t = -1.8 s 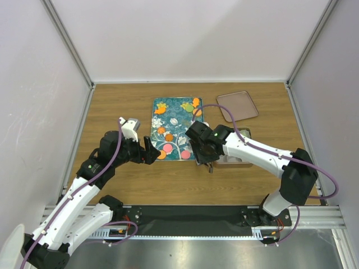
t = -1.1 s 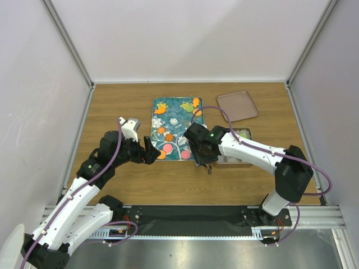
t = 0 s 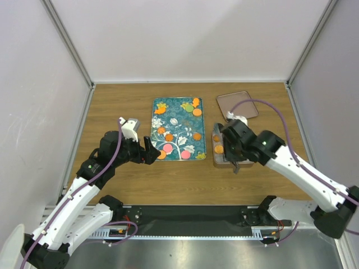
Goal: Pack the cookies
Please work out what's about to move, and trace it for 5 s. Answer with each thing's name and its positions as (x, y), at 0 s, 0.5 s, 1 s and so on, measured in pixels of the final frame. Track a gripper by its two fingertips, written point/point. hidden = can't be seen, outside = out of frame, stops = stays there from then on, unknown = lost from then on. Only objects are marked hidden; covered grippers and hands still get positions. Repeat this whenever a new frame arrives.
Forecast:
metal tongs: (228, 153) (236, 165) (237, 166) (236, 164) (224, 160) (195, 154) (176, 162) (172, 167) (171, 167) (170, 167) (168, 167)
robot's left gripper: (144, 149)/(160, 152) (145, 149)/(160, 152) (145, 149)/(160, 152) (145, 149)/(160, 152) (145, 149)/(160, 152) (140, 147)/(156, 150) (128, 147)/(146, 147) stops
robot's right gripper: (224, 157)/(231, 156) (235, 173)/(242, 173) (234, 170)/(241, 171) (232, 170)/(242, 171) (227, 156)/(236, 157) (191, 162)/(198, 160) (173, 171)/(180, 168) (171, 175)/(178, 171) (173, 175)/(180, 172) (172, 175)/(179, 172) (169, 175)/(177, 171)

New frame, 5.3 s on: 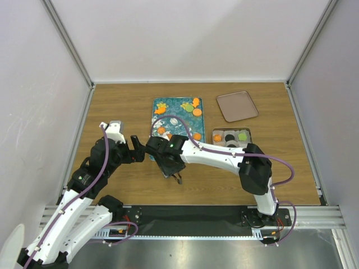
metal tongs: (168, 168) (171, 162) (175, 155) (194, 154) (230, 159) (246, 162) (246, 161) (243, 159) (222, 150) (206, 147) (202, 147)
robot's right gripper: (169, 176)/(177, 171) (172, 174)/(178, 170) (177, 163)/(184, 160) (195, 160)/(201, 158) (231, 164)/(239, 165) (244, 168)/(252, 170) (242, 166)/(250, 168) (241, 166)/(250, 167) (218, 154)/(227, 154) (199, 157)/(207, 156) (200, 155)/(207, 154)

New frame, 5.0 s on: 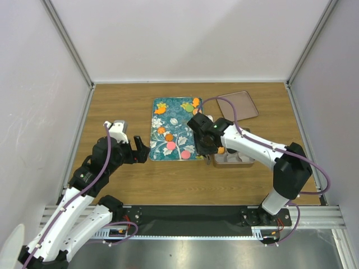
metal tongs: (201, 147) (201, 149) (202, 149) (201, 149) (201, 148) (201, 147) (210, 143) (223, 156) (233, 169) (231, 172) (231, 173)
robot's right gripper: (200, 155)/(207, 154) (200, 155)/(207, 155) (201, 156)/(209, 155) (201, 156)/(209, 155) (200, 158)/(208, 156) (200, 155)/(206, 153) (206, 150)/(213, 150) (232, 170)/(238, 170) (230, 177)/(237, 177) stops

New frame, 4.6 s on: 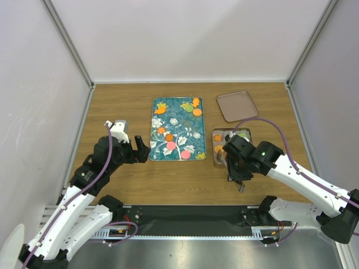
metal tongs: (231, 173) (231, 173) (231, 173) (231, 173) (223, 163) (198, 146) (178, 145) (176, 146) (174, 147) stops
robot's right gripper: (229, 180)/(235, 180) (229, 180)/(235, 180) (229, 180)/(236, 180) (228, 180)/(237, 179) (227, 173)/(236, 172) (191, 153)/(199, 152) (177, 155)/(183, 152) (176, 155)/(183, 152) (176, 157)/(184, 154) stops

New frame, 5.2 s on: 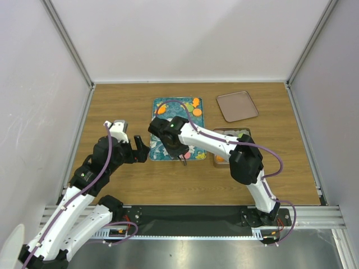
metal tongs: (173, 150) (178, 142) (190, 144) (219, 160) (235, 173) (239, 178) (238, 178) (238, 177) (238, 177) (237, 174) (235, 167)
robot's right gripper: (177, 158)/(183, 155) (180, 150)/(186, 148) (187, 148)/(193, 146) (216, 162)/(222, 162) (235, 180)/(242, 181) (238, 184)/(245, 185) (236, 182)/(243, 182) (235, 182)/(243, 182) (234, 182)/(243, 182) (235, 182)/(243, 182) (233, 175)/(241, 175)

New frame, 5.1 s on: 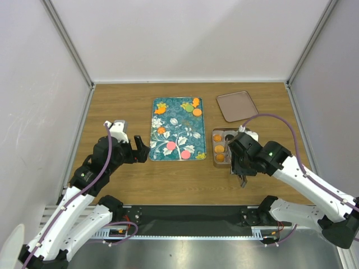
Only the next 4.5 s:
metal tongs: (235, 166) (205, 145) (148, 122) (132, 137) (135, 145) stops
robot's left gripper: (131, 148)/(149, 148) (129, 146)/(147, 146) (84, 119)/(104, 120) (95, 130)/(115, 129) (99, 132)/(120, 132) (100, 128)/(121, 128) (120, 124)/(140, 125) (140, 129)/(157, 130) (146, 130)/(163, 132) (146, 132)/(163, 133)
robot's right gripper: (232, 171)/(241, 172) (201, 150)/(209, 150) (143, 133)/(150, 132) (133, 147)/(142, 143) (127, 147)/(141, 141) (130, 136)/(145, 130) (198, 96)/(213, 98) (245, 98)/(255, 103) (252, 100)/(261, 104) (252, 104)/(260, 107)

